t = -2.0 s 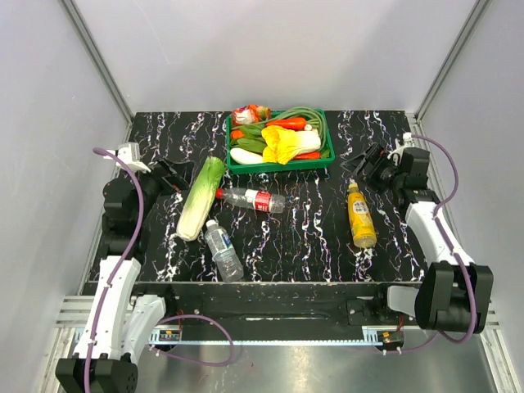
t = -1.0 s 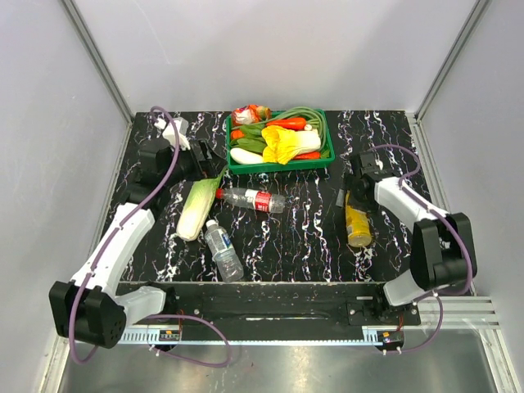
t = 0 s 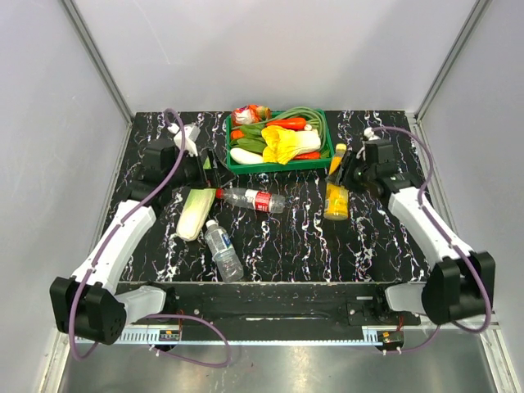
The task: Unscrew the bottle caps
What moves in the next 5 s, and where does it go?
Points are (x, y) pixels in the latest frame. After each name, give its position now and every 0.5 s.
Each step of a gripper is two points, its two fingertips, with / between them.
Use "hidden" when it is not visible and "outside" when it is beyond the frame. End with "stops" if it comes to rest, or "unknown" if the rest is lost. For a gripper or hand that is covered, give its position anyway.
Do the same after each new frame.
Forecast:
orange juice bottle: (337, 186) (323, 157) (321, 157) (323, 160) (322, 167) (297, 177) (269, 207) (266, 213) (267, 219) stops
yellow bottle cap: (341, 148) (332, 112) (330, 109) (336, 113) (339, 123) (314, 135) (285, 169) (283, 174) (286, 181) stops
robot's left gripper: (213, 175)/(234, 175) (271, 176)/(282, 185) (313, 177)/(316, 186) (330, 181)/(331, 187) (327, 185)/(331, 190) (287, 190)/(298, 200) (256, 220)/(270, 230) (253, 224)/(268, 234) (254, 229)/(269, 240) stops
robot's right gripper: (330, 180)/(341, 183) (315, 152)/(322, 154) (312, 151)/(317, 152) (317, 154)/(322, 155) (316, 155)/(328, 157) (317, 153)/(331, 159) (303, 155)/(318, 162) (283, 171)/(295, 178) (279, 175)/(289, 180) stops

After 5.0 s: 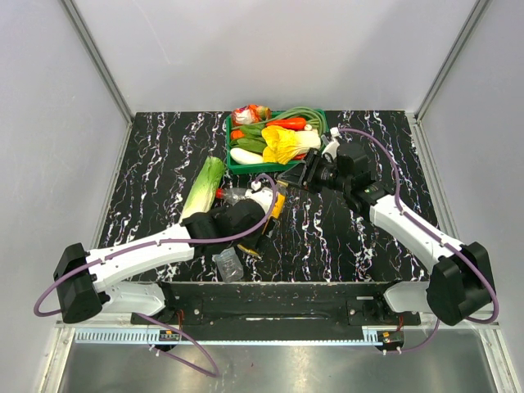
orange juice bottle: (266, 220) (266, 220) (267, 221) (268, 221) (269, 225) (268, 222) (264, 211) (265, 207) (267, 210) stops
yellow bottle cap: (283, 182) (283, 181) (282, 180) (286, 178) (288, 181) (288, 180) (284, 172) (283, 170) (288, 172) (291, 175) (292, 175)
robot's left gripper: (252, 230)/(267, 240) (252, 230)/(268, 240) (256, 230)/(270, 240) (264, 230)/(274, 241) (272, 237)/(275, 252) (269, 235)/(274, 251) (257, 222)/(269, 236) (246, 212)/(262, 225) (248, 214)/(264, 227) stops
robot's right gripper: (279, 177)/(285, 181) (281, 179)/(284, 180) (282, 177)/(284, 178) (285, 173)/(287, 173) (288, 180)/(289, 177) (289, 185)/(295, 173) (283, 178)/(293, 171) (282, 171)/(297, 172) (281, 171)/(293, 174) (281, 169)/(289, 172) (283, 170)/(287, 171)

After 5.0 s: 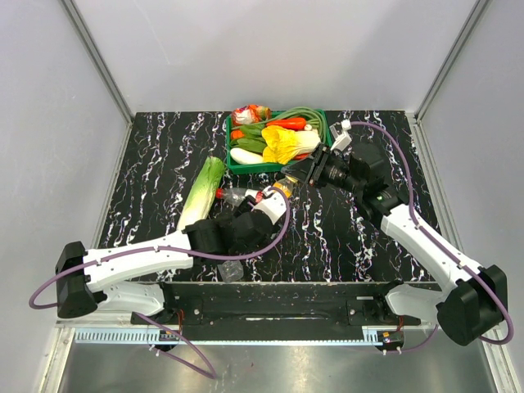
orange juice bottle: (270, 211) (274, 215) (275, 222) (278, 229) (283, 234) (283, 226) (272, 214) (262, 206) (264, 206) stops
yellow bottle cap: (292, 175) (294, 178) (296, 183) (302, 186) (310, 191) (310, 183) (294, 173) (278, 171) (281, 171) stops
robot's left gripper: (250, 216)/(265, 229) (259, 220)/(273, 233) (263, 228)/(272, 243) (278, 236)/(281, 252) (288, 247)/(283, 262) (286, 236)/(286, 251) (264, 225)/(274, 237) (245, 219)/(260, 231) (244, 217)/(260, 228) stops
robot's right gripper: (283, 170)/(287, 171) (288, 175)/(292, 174) (288, 181)/(290, 178) (294, 185)/(295, 178) (301, 196)/(300, 186) (301, 196)/(303, 169) (291, 169)/(303, 157) (277, 165)/(291, 166) (273, 167)/(283, 170) stops

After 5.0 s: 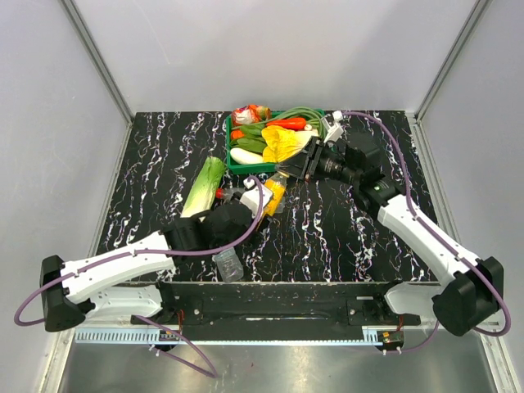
orange juice bottle: (266, 207) (267, 214) (273, 225) (278, 235) (280, 235) (286, 229) (278, 214) (271, 208) (267, 207) (266, 209) (266, 216)
yellow bottle cap: (283, 171) (284, 172) (293, 182) (302, 191) (305, 193) (312, 190) (299, 177) (290, 172) (288, 171) (286, 173) (284, 177)
robot's left gripper: (249, 217)/(264, 229) (261, 222)/(273, 235) (278, 235)/(280, 250) (284, 247)/(278, 263) (284, 247)/(279, 263) (282, 238)/(286, 253) (263, 223)/(276, 237) (250, 216)/(266, 228) (249, 214)/(265, 227) (248, 216)/(264, 228) (258, 224)/(269, 236)
robot's right gripper: (276, 167)/(281, 168) (278, 168)/(281, 167) (286, 179)/(287, 174) (296, 193)/(294, 183) (299, 190)/(302, 165) (297, 169)/(309, 156) (289, 168)/(305, 164) (283, 166)/(296, 168) (282, 165)/(287, 166) (282, 167)/(287, 168) (277, 171)/(280, 170)

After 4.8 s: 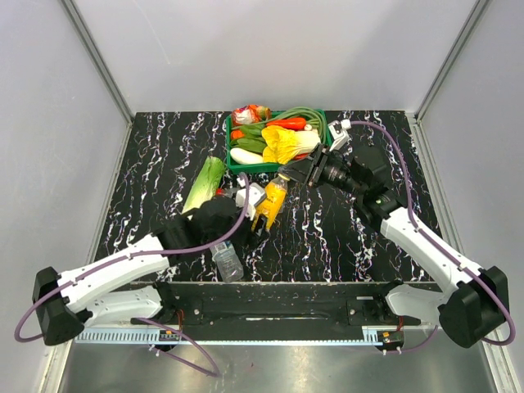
orange juice bottle: (266, 212) (267, 225) (270, 237) (272, 241) (273, 241) (275, 233) (272, 218) (269, 206) stops
yellow bottle cap: (284, 174) (283, 183) (291, 191) (294, 196) (295, 199) (299, 192) (294, 179) (289, 168) stops
robot's left gripper: (254, 221)/(268, 233) (268, 236)/(273, 250) (278, 250)/(273, 264) (279, 253)/(272, 268) (279, 252)/(272, 268) (278, 243)/(276, 259) (264, 224)/(275, 238) (252, 209)/(269, 222) (249, 208)/(267, 220) (248, 209)/(265, 221) (255, 213)/(270, 225)
robot's right gripper: (279, 169)/(283, 169) (278, 179)/(279, 175) (287, 191)/(285, 183) (290, 197)/(287, 188) (292, 204)/(285, 176) (294, 201)/(291, 173) (288, 168)/(298, 156) (280, 163)/(293, 161) (281, 161)/(290, 160) (280, 162)/(285, 162) (283, 164)/(287, 163)

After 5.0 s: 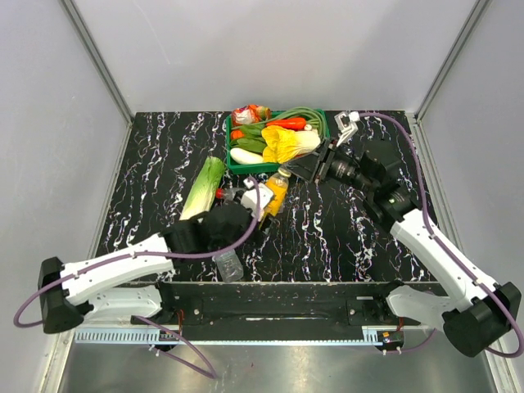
orange juice bottle: (267, 206) (273, 222) (264, 213) (260, 208) (259, 208) (259, 208) (261, 209) (270, 209) (276, 212) stops
yellow bottle cap: (287, 166) (292, 170) hidden hidden (330, 206) (329, 208) stops
robot's left gripper: (254, 214)/(270, 226) (271, 232)/(277, 248) (266, 223)/(273, 237) (263, 223)/(270, 235) (263, 220)/(270, 233) (263, 222)/(270, 234) (263, 222)/(271, 234) (269, 222)/(276, 234) (277, 228)/(284, 240) (279, 227)/(285, 239) (277, 224)/(287, 242)
robot's right gripper: (284, 164)/(288, 163) (288, 167)/(292, 163) (294, 171)/(298, 168) (318, 191)/(326, 192) (329, 201)/(336, 204) (321, 198)/(345, 206) (316, 189)/(339, 195) (299, 187)/(310, 180) (284, 185)/(287, 179) (283, 180)/(284, 177) (286, 183)/(289, 179)

